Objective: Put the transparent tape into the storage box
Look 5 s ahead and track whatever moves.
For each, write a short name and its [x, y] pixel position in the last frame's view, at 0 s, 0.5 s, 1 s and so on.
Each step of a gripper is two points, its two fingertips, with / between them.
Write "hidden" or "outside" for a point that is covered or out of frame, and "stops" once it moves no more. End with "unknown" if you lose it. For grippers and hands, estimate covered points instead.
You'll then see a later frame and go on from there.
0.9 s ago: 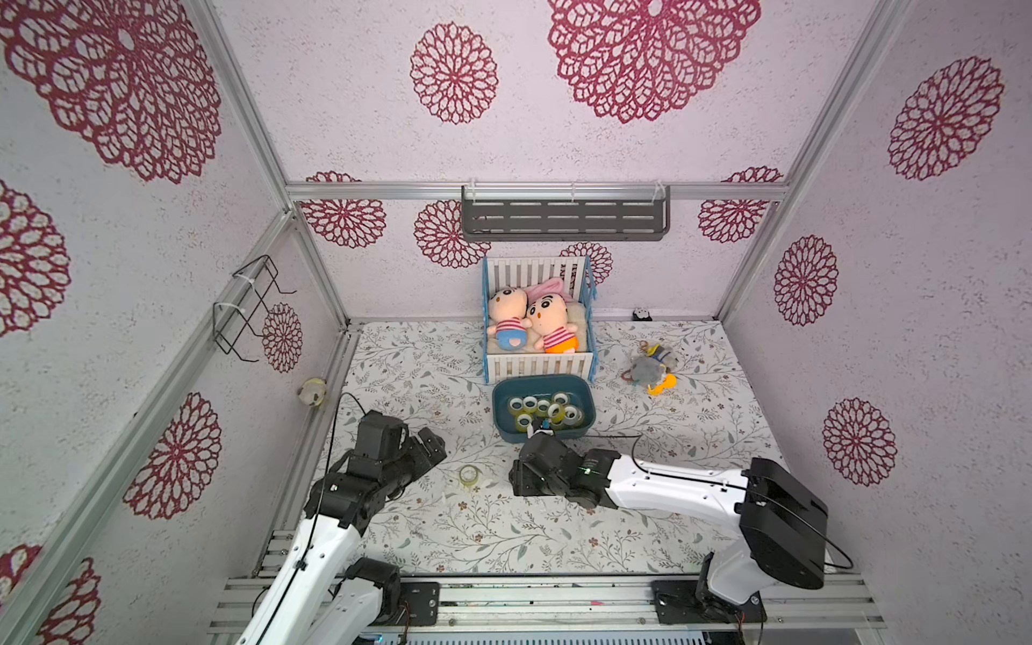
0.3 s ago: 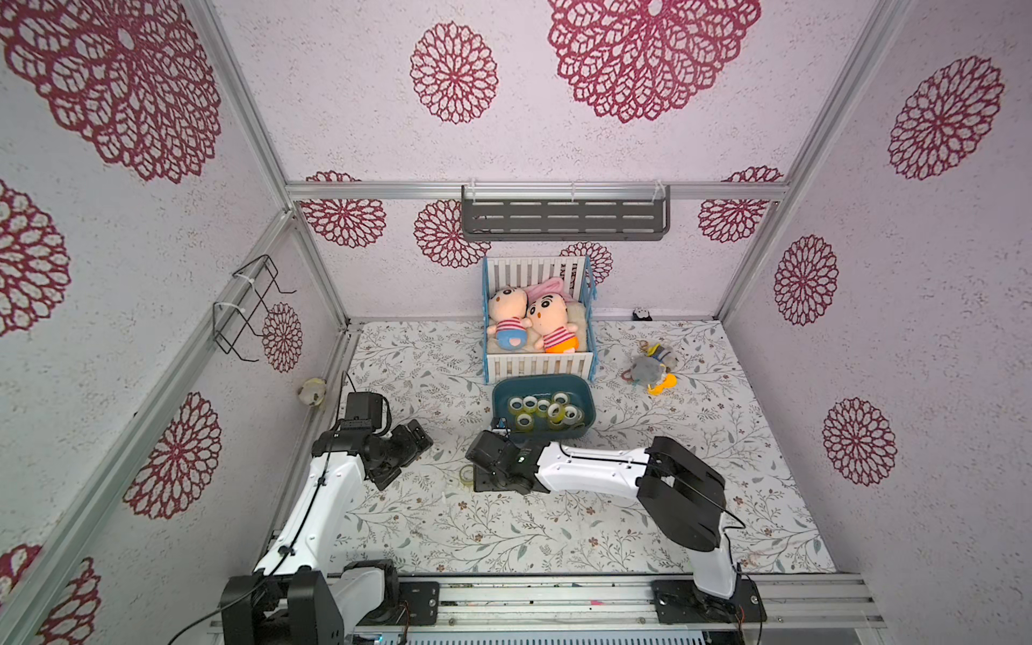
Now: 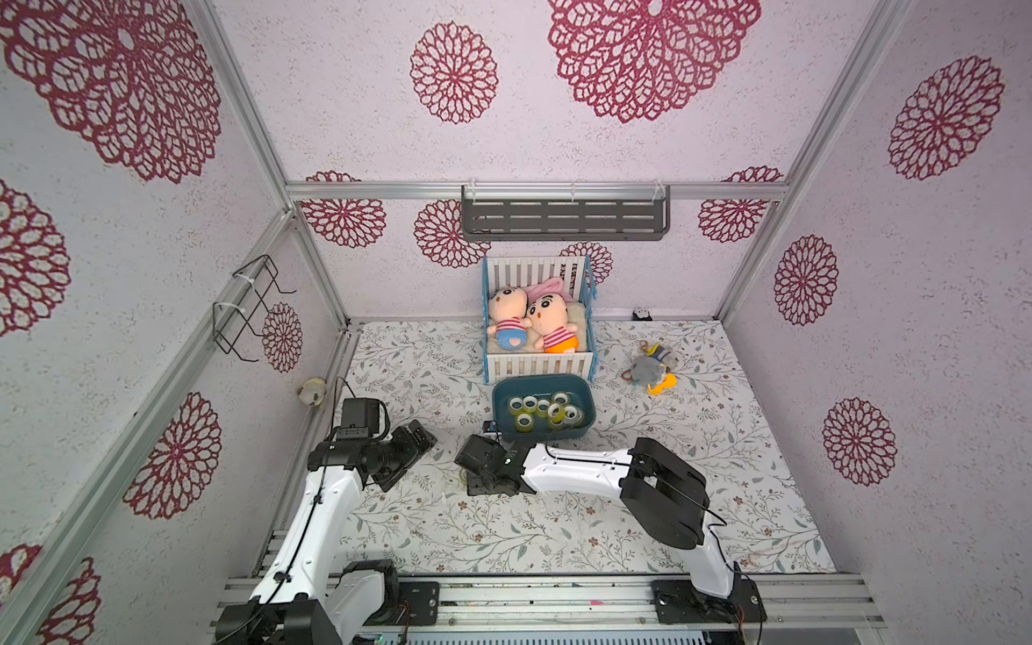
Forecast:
transparent tape roll: hidden [469, 476] [469, 476] hidden [501, 477] hidden hidden [519, 481] [519, 481] hidden hidden
robot's left gripper: [406, 469]/[435, 440] [410, 463]/[438, 434] [410, 462]/[438, 433] [410, 462]/[438, 433] [411, 463]/[439, 434] [412, 463]/[439, 433] [412, 463]/[439, 433] [412, 463]/[439, 433] [413, 463]/[440, 433] [426, 469]/[457, 443] [427, 472]/[458, 445]
robot's right gripper: [472, 478]/[498, 476] [482, 476]/[507, 475] [465, 458]/[490, 458] [471, 469]/[496, 466] [505, 475]/[530, 473] [498, 471]/[523, 468] [510, 474]/[534, 471] [526, 472]/[550, 471] [519, 474]/[543, 472] [534, 473]/[552, 471] [561, 477]/[567, 477]

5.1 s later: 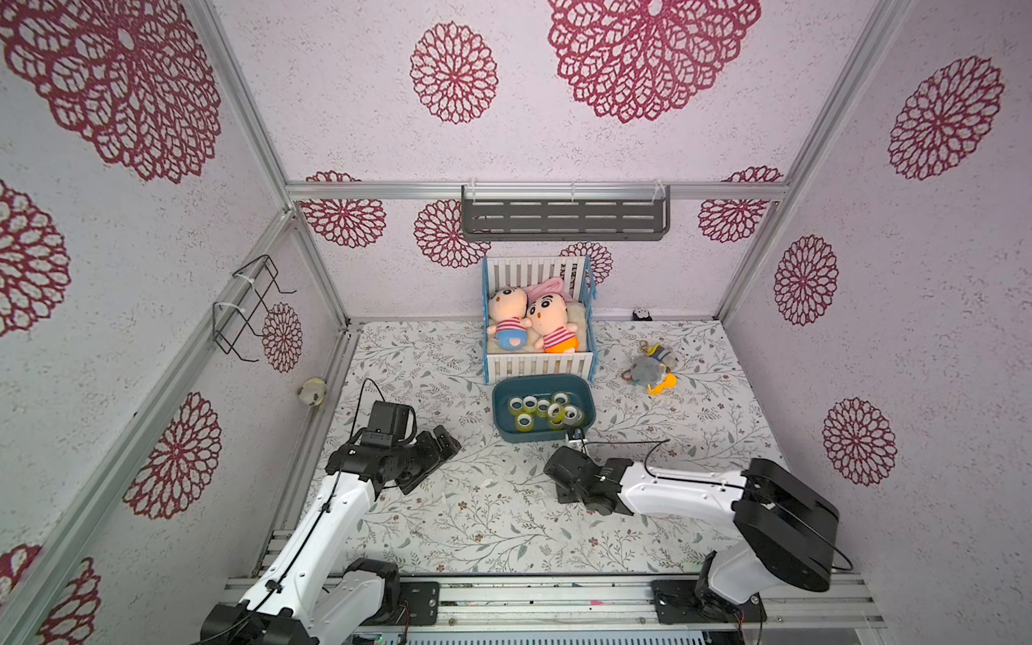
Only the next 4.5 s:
robot's left gripper: [428, 472]/[460, 446] [442, 436]/[473, 413] [428, 425]/[460, 403] [426, 428]/[459, 407] [367, 415]/[410, 397] [346, 432]/[389, 416] [347, 414]/[389, 399] [352, 397]/[393, 386] stops
robot's right gripper: [569, 478]/[574, 478] [552, 403]/[557, 403] [520, 412]/[524, 412] [512, 403]/[545, 400] [600, 402]/[645, 402] [668, 414]/[715, 425] [676, 419]/[721, 431] [662, 402]/[706, 409] stops

